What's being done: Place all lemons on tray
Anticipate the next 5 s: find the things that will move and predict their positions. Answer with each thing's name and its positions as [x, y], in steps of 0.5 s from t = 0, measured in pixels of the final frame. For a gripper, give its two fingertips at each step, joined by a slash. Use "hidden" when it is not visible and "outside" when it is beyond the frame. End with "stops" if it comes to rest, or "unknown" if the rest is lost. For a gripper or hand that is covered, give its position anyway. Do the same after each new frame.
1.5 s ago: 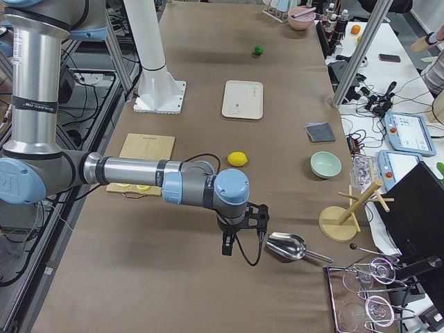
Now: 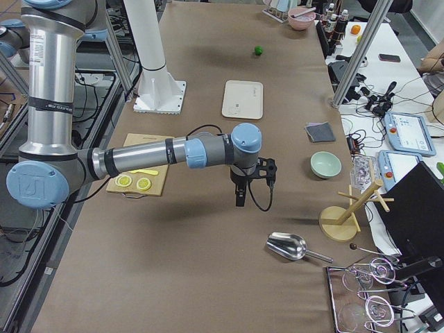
yellow lemon: hidden hidden [237, 159] [237, 159] [237, 159] [237, 159] [237, 159] [237, 159] [236, 157] [236, 151] [241, 130]
green lime: [258, 51] [258, 51] [258, 51] [258, 51] [258, 51] [258, 51] [258, 49] [259, 48] [258, 43] [257, 32] [258, 28]
left gripper: [240, 206]/[241, 200] [241, 185]/[242, 180] [242, 164]/[243, 159] [243, 157]/[245, 151] [246, 161]/[247, 156] [245, 162]/[246, 156] [243, 163]/[244, 157] [241, 166]/[242, 158] [240, 165]/[241, 156] [240, 158]/[240, 149] [247, 135]/[244, 127]
right gripper: outside outside [254, 31]/[253, 26] [256, 36]/[254, 30] [261, 45]/[257, 38] [260, 52]/[256, 46] [260, 52]/[256, 46] [260, 50]/[257, 45] [260, 45]/[257, 40] [259, 34]/[255, 30] [261, 30]/[256, 26]

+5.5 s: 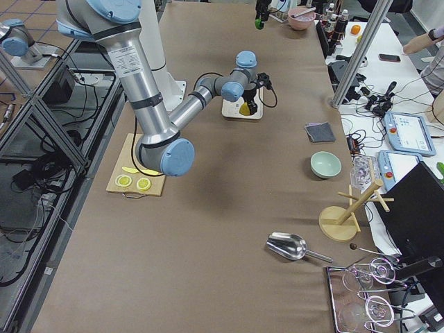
green lime: [259, 24] [257, 28] [255, 36] [255, 51] [254, 65] [250, 73] [246, 80] [243, 85] hidden [244, 91] [245, 91]
left gripper: [253, 114]/[248, 106] [252, 111]/[247, 104] [252, 109]/[246, 102] [253, 110]/[247, 103] [253, 112]/[248, 105] [255, 120]/[251, 114] [257, 128]/[255, 123] [253, 140]/[254, 136] [244, 160]/[245, 155] [240, 189]/[241, 184] [237, 209]/[238, 203]
right gripper: [262, 26]/[257, 22] [260, 30]/[254, 25] [259, 38]/[252, 33] [258, 54]/[251, 48] [257, 68]/[250, 62] [254, 75]/[246, 70] [250, 81]/[242, 77] [249, 85]/[239, 80] [250, 82]/[240, 76] [255, 58]/[248, 51] outside

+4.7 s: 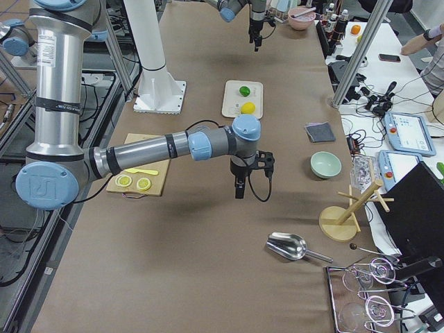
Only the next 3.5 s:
left gripper: [239, 198]/[240, 193] [236, 213]/[237, 207] [233, 228]/[235, 222] [230, 243]/[232, 236] [226, 246]/[228, 240] [223, 248]/[225, 242] [224, 247]/[225, 241] [224, 244]/[226, 238]

